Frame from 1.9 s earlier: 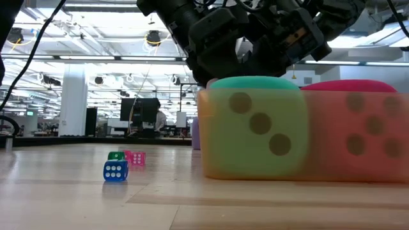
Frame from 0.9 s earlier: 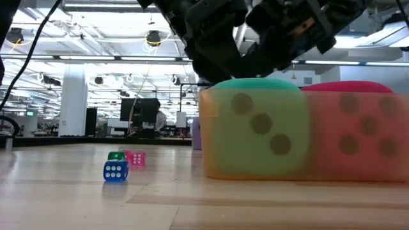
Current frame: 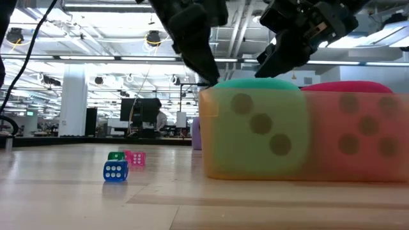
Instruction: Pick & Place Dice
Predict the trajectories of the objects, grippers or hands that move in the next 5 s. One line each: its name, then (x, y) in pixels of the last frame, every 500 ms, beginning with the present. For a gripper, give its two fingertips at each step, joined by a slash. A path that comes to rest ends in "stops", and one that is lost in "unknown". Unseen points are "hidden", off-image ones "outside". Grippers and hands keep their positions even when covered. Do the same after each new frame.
robot's left gripper: (216, 84)/(218, 79) (219, 66)/(223, 60) (209, 81)/(212, 77) (186, 98)/(187, 96) (193, 108)/(193, 108) stops
robot's right gripper: (257, 77)/(257, 77) (249, 75)/(249, 75) (242, 82)/(242, 82) (230, 103)/(230, 103) (231, 112)/(231, 112) (233, 120)/(233, 120) (249, 111)/(249, 111) (275, 118)/(275, 118) (271, 115)/(271, 115) (269, 66)/(269, 66) (276, 63)/(276, 63)

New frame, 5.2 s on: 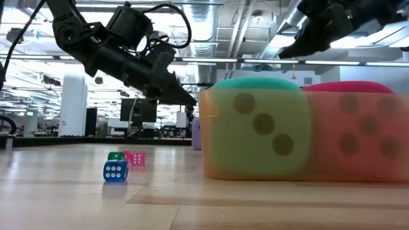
robot's left gripper: (195, 103)/(195, 103) (195, 92)/(195, 92) (191, 91)/(191, 91) (192, 88)/(192, 88) (191, 90)/(191, 90) (192, 82)/(192, 82) (193, 79)/(193, 79) (193, 79)/(193, 79) (193, 79)/(193, 79) (192, 67)/(192, 67) (189, 55)/(189, 55)

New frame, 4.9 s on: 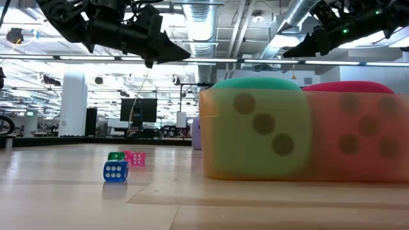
robot's left gripper: (189, 55)/(189, 55) (189, 55)/(189, 55) (190, 55)/(190, 55) (190, 55)/(190, 55) (190, 56)/(190, 56) (168, 74)/(168, 74) (143, 84)/(143, 84) (135, 114)/(135, 114) (118, 118)/(118, 118) (119, 120)/(120, 118) (117, 123)/(122, 114)
robot's right gripper: (283, 55)/(283, 55) (283, 55)/(283, 55) (283, 52)/(283, 52) (298, 46)/(298, 46) (312, 39)/(312, 39) (314, 37)/(314, 37) (314, 37)/(314, 37) (314, 39)/(314, 39) (314, 41)/(314, 41) stops

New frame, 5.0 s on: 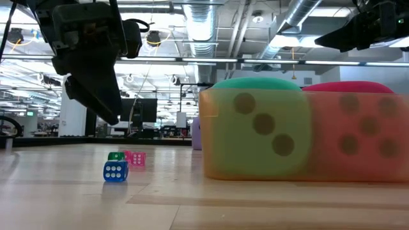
robot's left gripper: (117, 123)/(122, 114) (125, 124)/(130, 115) (128, 124)/(135, 116) (128, 124)/(135, 116) (128, 124)/(135, 116) (135, 121)/(142, 110) (133, 136)/(138, 129) (130, 146)/(134, 140) (123, 159)/(127, 156) stops

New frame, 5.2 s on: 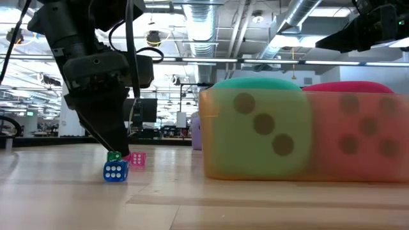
small pink die: (126, 157) (126, 157) (126, 157) (128, 152) (136, 141) (144, 129) (167, 98) (185, 73) (187, 70) (197, 58) (206, 57)
robot's left gripper: (121, 160)/(124, 158) (122, 160)/(124, 158) (122, 160)/(123, 159) (122, 160)/(123, 159) (123, 159)/(123, 158) (146, 131)/(147, 129) (184, 79)/(186, 76) (188, 75)/(189, 73) (188, 75)/(189, 73) (203, 54)/(205, 51) (204, 57)/(207, 54)

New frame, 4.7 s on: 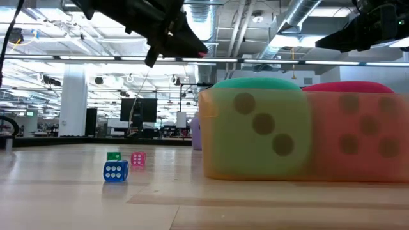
small pink die: (201, 52) (210, 61) hidden hidden hidden hidden hidden hidden hidden hidden hidden
robot's left gripper: (204, 54)/(206, 51) (212, 62)/(214, 59) (239, 80)/(242, 77) (225, 104)/(228, 102) (226, 103)/(230, 101) (227, 102)/(231, 100) (233, 95)/(237, 92) (236, 91)/(240, 88) stops

